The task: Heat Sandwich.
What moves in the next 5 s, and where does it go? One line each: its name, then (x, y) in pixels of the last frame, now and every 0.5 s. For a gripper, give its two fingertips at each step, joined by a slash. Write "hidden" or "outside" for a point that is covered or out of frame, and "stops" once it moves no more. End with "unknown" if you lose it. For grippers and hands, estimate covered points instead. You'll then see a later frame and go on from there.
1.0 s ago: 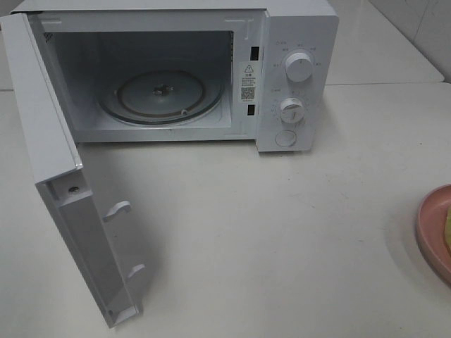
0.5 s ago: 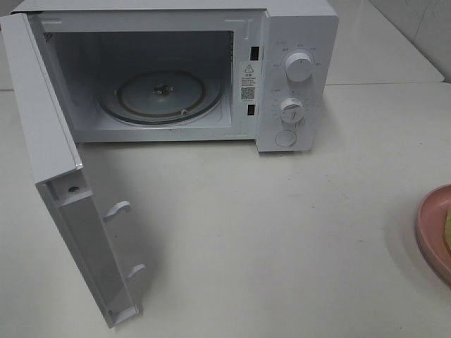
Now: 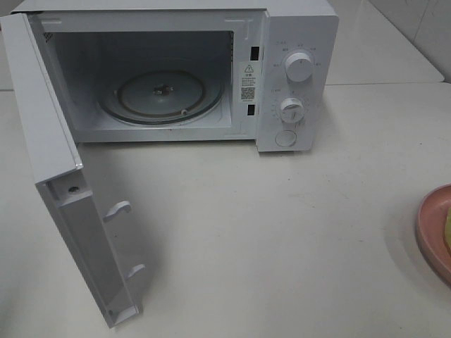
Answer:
white microwave door: (62, 156) (62, 156) (62, 156) (62, 156) (70, 153) (107, 135) (135, 113) (144, 96) (145, 90) (145, 87) (145, 86)
black robot gripper: outside outside outside outside (21, 156)/(13, 117) (76, 155)/(67, 112) (126, 140)/(107, 103) (183, 116)/(156, 84) (226, 99)/(194, 74) (254, 101)/(222, 78) (260, 99)/(227, 77)

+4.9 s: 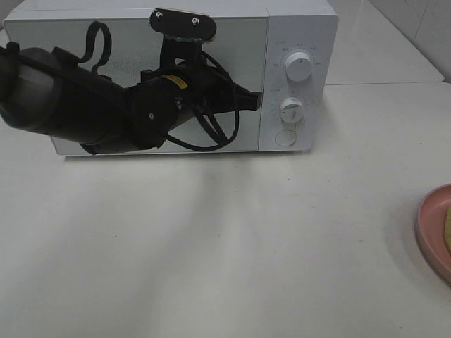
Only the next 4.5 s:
black robot gripper: (261, 100)/(228, 77) (256, 101)/(223, 82) (244, 139)/(217, 120) (223, 211)/(214, 182) (137, 214)/(133, 190) (70, 202)/(66, 184) outside outside outside outside

